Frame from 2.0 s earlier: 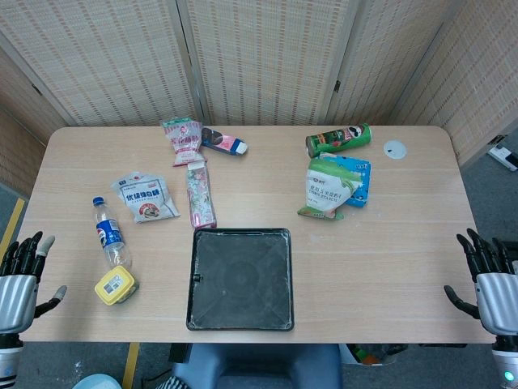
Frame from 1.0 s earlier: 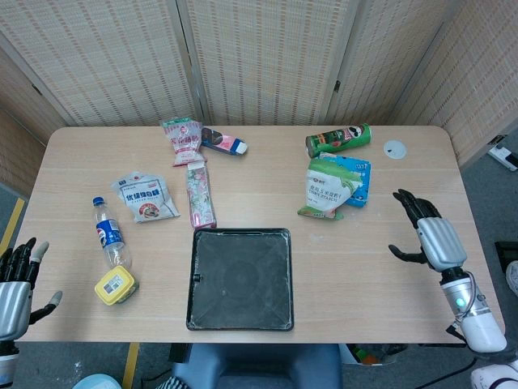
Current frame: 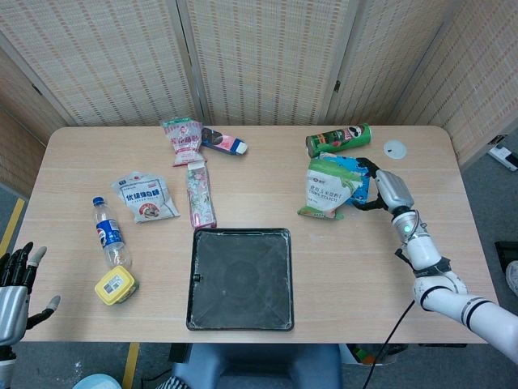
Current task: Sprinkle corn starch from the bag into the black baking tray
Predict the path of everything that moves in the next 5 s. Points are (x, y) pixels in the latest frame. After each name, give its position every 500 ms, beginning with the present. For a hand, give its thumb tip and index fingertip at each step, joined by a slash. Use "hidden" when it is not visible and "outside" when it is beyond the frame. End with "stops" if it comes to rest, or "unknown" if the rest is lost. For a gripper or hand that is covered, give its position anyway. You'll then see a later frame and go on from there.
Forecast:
green and white corn starch bag: (328, 188) (328, 188) (325, 193) (319, 202) (322, 212) (320, 235) (311, 249) (298, 261) (295, 265) stops
left robot hand: (58, 297)/(45, 247) (60, 297)/(48, 247) (59, 298)/(46, 248) (61, 298)/(49, 248) (64, 298)/(54, 249) (63, 301)/(53, 252) (63, 303)/(53, 255) stops
right robot hand: (355, 203)/(358, 160) (346, 204)/(352, 168) (338, 199)/(349, 178) (337, 199)/(341, 186) (341, 213)/(343, 201) (340, 236)/(337, 222) (335, 264)/(325, 241) (328, 287)/(312, 260) (328, 297)/(316, 259) (326, 290)/(313, 243) (315, 283)/(298, 235)

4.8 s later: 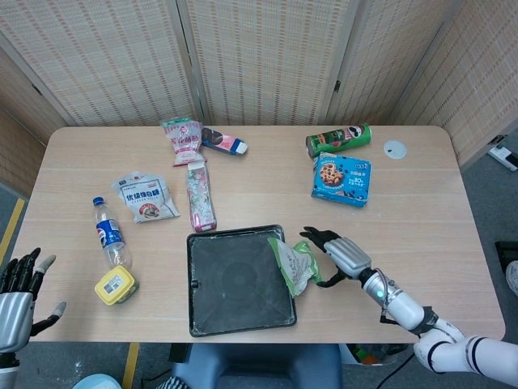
green and white corn starch bag: (295, 265) (295, 265) (295, 265) (298, 262) (300, 257) (276, 251) (254, 246) stops
left robot hand: (65, 303)/(54, 256) (61, 304)/(50, 257) (58, 304)/(47, 259) (56, 305)/(45, 259) (55, 304)/(44, 259) (54, 305)/(43, 260) (52, 307)/(41, 262) (53, 308)/(41, 263) (54, 307)/(43, 263) stops
right robot hand: (317, 284)/(300, 233) (313, 282)/(294, 237) (309, 280)/(289, 241) (310, 274)/(293, 243) (311, 263)/(292, 235) (294, 254)/(270, 223) (274, 254)/(247, 220) (267, 259)/(239, 223) stops

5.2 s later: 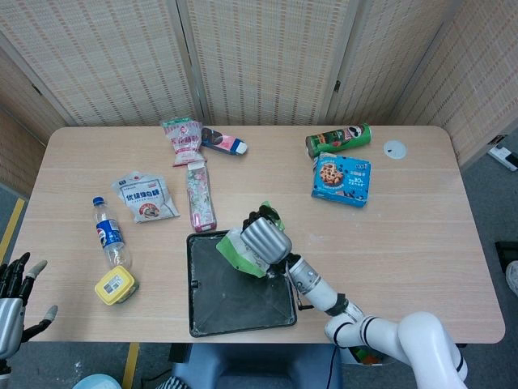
green and white corn starch bag: (252, 242) (255, 243) (258, 246) (270, 246) (295, 239) (305, 250) (303, 255) stops
left robot hand: (56, 306)/(45, 262) (57, 306)/(47, 261) (58, 307)/(48, 261) (61, 307)/(53, 262) (68, 306)/(61, 261) (71, 306)/(65, 261) (71, 306)/(64, 261) (72, 305)/(66, 260) (74, 304)/(68, 259) (77, 301)/(71, 256) (78, 298)/(71, 253)
right robot hand: (269, 259)/(244, 222) (272, 256)/(251, 220) (274, 255)/(255, 222) (286, 251)/(267, 223) (303, 247)/(291, 221) (312, 257)/(303, 230) (310, 264)/(301, 234) (310, 262)/(298, 234) (314, 259)/(300, 229) (344, 257)/(331, 218) (406, 264)/(402, 221)

